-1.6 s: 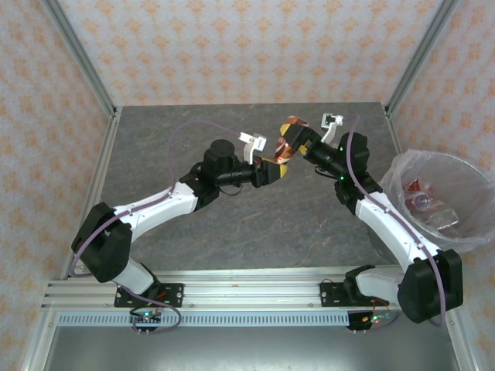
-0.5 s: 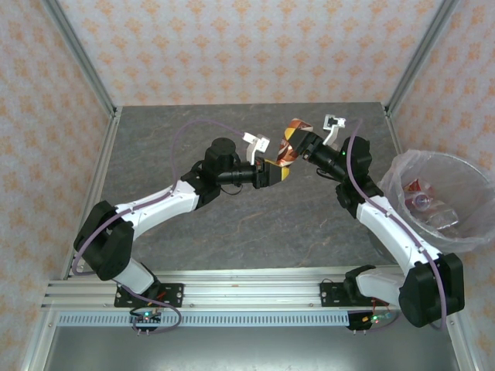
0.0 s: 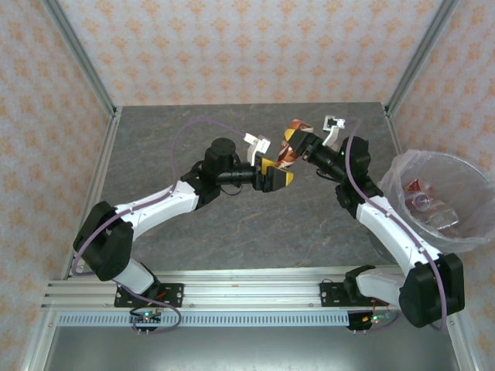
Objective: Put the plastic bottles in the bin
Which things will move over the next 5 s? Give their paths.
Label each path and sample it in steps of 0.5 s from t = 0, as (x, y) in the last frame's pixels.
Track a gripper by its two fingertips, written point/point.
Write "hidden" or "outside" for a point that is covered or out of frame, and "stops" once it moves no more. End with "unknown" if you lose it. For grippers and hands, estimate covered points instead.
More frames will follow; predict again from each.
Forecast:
brown-labelled plastic bottle: (292, 144) (321, 139) (358, 136) (414, 144) (452, 158) (455, 185) (458, 211) (460, 226) stops
robot's left gripper: (281, 167)/(292, 176) (263, 152)/(280, 160) (250, 154)/(272, 157) (251, 157)/(273, 160) (255, 154)/(278, 157) (264, 154)/(285, 155) (264, 155)/(286, 155) (264, 155)/(286, 155) (261, 153)/(283, 153) (228, 160)/(251, 152) (208, 170)/(231, 159)
robot's right gripper: (288, 132)/(294, 135) (304, 130)/(316, 132) (350, 122)/(367, 125) (433, 125)/(451, 137) (455, 142)/(473, 155) (461, 157)/(479, 164) (458, 164)/(490, 175) (444, 148)/(481, 167) (387, 130)/(415, 145) (313, 134)/(340, 135) (288, 139)/(313, 134)

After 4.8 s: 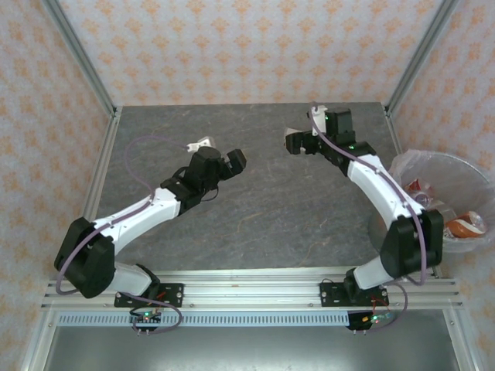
clear bottle with green neck band: (308, 142) (308, 143) (308, 143) (306, 145) (299, 152) (292, 158) (291, 158) (290, 158) (299, 151) (308, 143) (357, 133)
robot's left gripper: (216, 166)/(239, 156) (200, 171)/(224, 159) (199, 174)/(223, 162) (199, 174)/(223, 162) (200, 177)/(224, 165) (200, 179)/(224, 167) (199, 179)/(223, 168) (200, 180)/(224, 169) (201, 181)/(226, 170) stops
robot's right gripper: (290, 139)/(316, 134) (288, 136)/(313, 132) (300, 122)/(323, 124) (299, 140)/(320, 146) (285, 151)/(306, 155) (277, 157)/(299, 153) (277, 162)/(295, 153) (281, 160)/(293, 155) (290, 149)/(303, 145) (299, 141)/(313, 138) (336, 115)/(353, 113)

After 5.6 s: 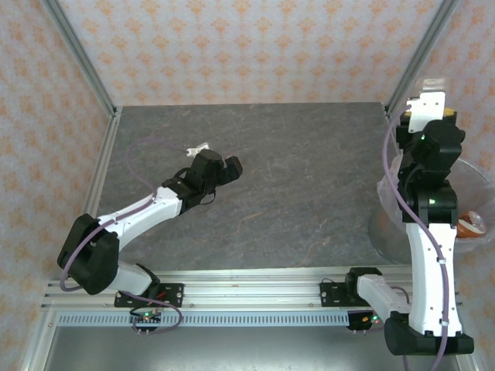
clear bottle with green neck band: (427, 120) (440, 144) (447, 161) (444, 171) (441, 180) (439, 186) stops
robot's left gripper: (211, 174)/(235, 164) (218, 168)/(241, 159) (218, 168)/(242, 159) (219, 166)/(243, 157) (210, 159)/(234, 149) (163, 156)/(190, 142) (108, 183)/(136, 167) (126, 195)/(152, 183) (142, 179)/(169, 173) stops
robot's right gripper: (419, 112)/(442, 111) (435, 149)/(456, 146) (430, 158)/(466, 149) (427, 144)/(472, 148) (380, 124)/(415, 128) (317, 146)/(343, 144) (313, 164)/(340, 162) (318, 178)/(344, 175) (321, 168)/(347, 168) (326, 175)/(352, 176) (327, 174)/(353, 177)

